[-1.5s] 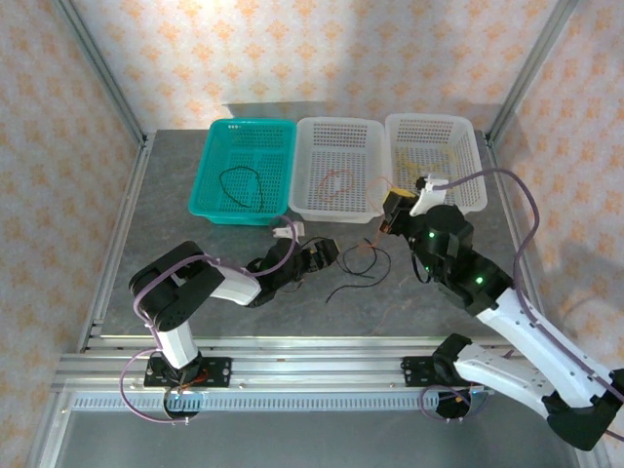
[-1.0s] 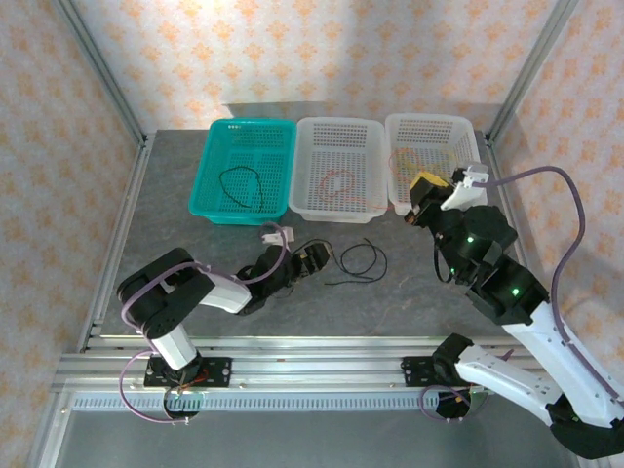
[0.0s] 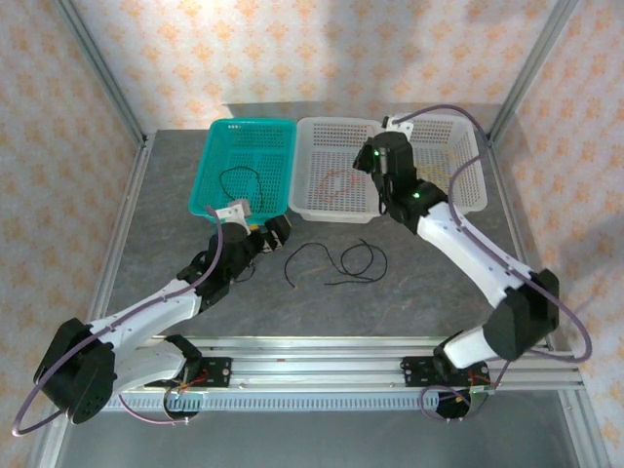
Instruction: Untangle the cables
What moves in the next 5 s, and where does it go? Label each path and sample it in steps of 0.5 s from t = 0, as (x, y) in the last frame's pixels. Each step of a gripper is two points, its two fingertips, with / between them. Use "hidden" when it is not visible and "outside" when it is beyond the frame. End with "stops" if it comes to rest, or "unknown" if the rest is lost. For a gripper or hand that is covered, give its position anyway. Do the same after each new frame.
thin red cable: (360, 159) (352, 164) (345, 169) (339, 174) (337, 177) stops
wavy black cable: (331, 260) (331, 260) (331, 260) (331, 260) (331, 260) (331, 260) (331, 260) (330, 260) (326, 255) (327, 245) (326, 232)
looped black cable: (360, 266) (360, 266) (360, 266) (360, 266) (360, 266) (360, 266) (360, 266) (360, 266) (359, 267) (356, 273) (358, 279)
robot's left gripper: (257, 226)/(284, 218) (258, 236)/(287, 230) (263, 237)/(288, 233) (285, 234)/(308, 236) (316, 246)/(336, 247) (321, 253)/(337, 252) (323, 255)/(339, 254) (329, 256)/(336, 256) (333, 234)/(334, 234) (331, 223)/(331, 223) (339, 216)/(339, 216)
robot's right gripper: (374, 141)/(374, 141) (348, 146)/(349, 146) (332, 162)/(344, 164) (345, 164)/(357, 166) (382, 209)/(393, 212) (401, 207)/(412, 211) (402, 208)/(412, 212) (402, 208)/(412, 212) (388, 235)/(401, 241) (357, 239)/(371, 245) (350, 245)/(358, 251)

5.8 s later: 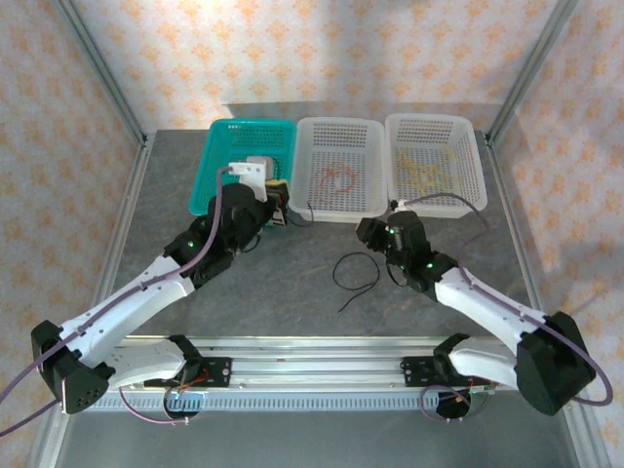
wavy black cable: (289, 208) (277, 189) (268, 174) (264, 176) stops
robot's left gripper: (284, 183)/(285, 183) (258, 149)/(258, 149) (264, 142)/(264, 142) (251, 143)/(261, 146) (237, 153)/(258, 157) (259, 195)/(281, 197) (283, 253)/(303, 255) (278, 251)/(297, 251) stops
robot's right gripper: (362, 223)/(373, 227) (362, 222)/(373, 225) (362, 224)/(373, 227) (363, 225)/(374, 228) (372, 235)/(384, 238) (364, 270)/(377, 273) (359, 281)/(373, 287) (360, 281)/(375, 286) (364, 278)/(378, 284) (366, 278)/(376, 281) (368, 277)/(370, 278)

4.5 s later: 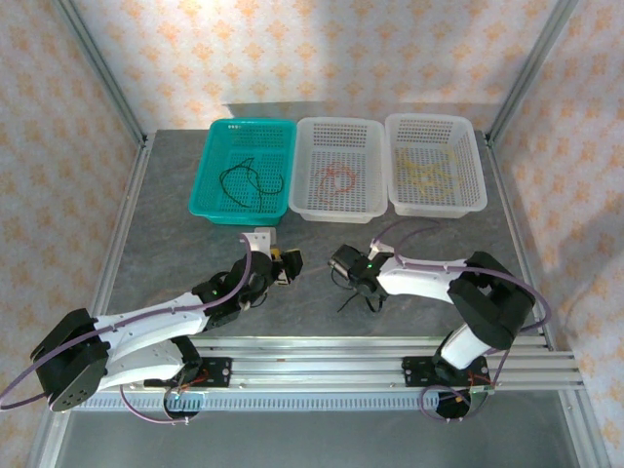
looped black cable: (355, 277) (356, 272) (357, 266) (348, 259) (338, 255) (334, 247) (322, 225) (291, 187) (250, 158) (238, 156) (246, 163)
robot's left gripper: (278, 251)/(298, 251) (278, 250)/(297, 251) (285, 245)/(306, 246) (306, 244)/(327, 249) (318, 240)/(328, 245) (323, 243)/(324, 243) (318, 225)/(318, 225) (280, 187)/(281, 187) (234, 150)/(234, 150) (226, 144)/(227, 144) (237, 153)/(239, 152)
robot's right gripper: (366, 278)/(376, 281) (368, 277)/(370, 278) (378, 265)/(378, 265) (370, 245)/(370, 245) (356, 238)/(356, 238) (358, 241)/(358, 241) (344, 234)/(368, 232) (327, 207)/(359, 205) (290, 184)/(322, 182) (284, 180)/(316, 180) (301, 193)/(333, 194)

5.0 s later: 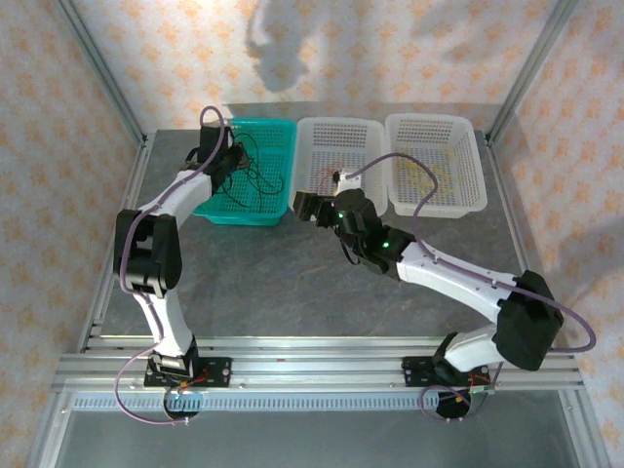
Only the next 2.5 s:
looped black cable: (246, 163) (247, 176) stops
robot's left gripper: (237, 153)/(239, 152) (224, 163)/(249, 154) (208, 188)/(238, 179) (174, 216)/(207, 202) (166, 232)/(202, 222) (180, 226)/(215, 221)
robot's right gripper: (302, 193)/(334, 194) (313, 193)/(345, 195) (348, 192)/(378, 202) (385, 197)/(420, 207) (406, 205)/(441, 211) (421, 210)/(455, 217)

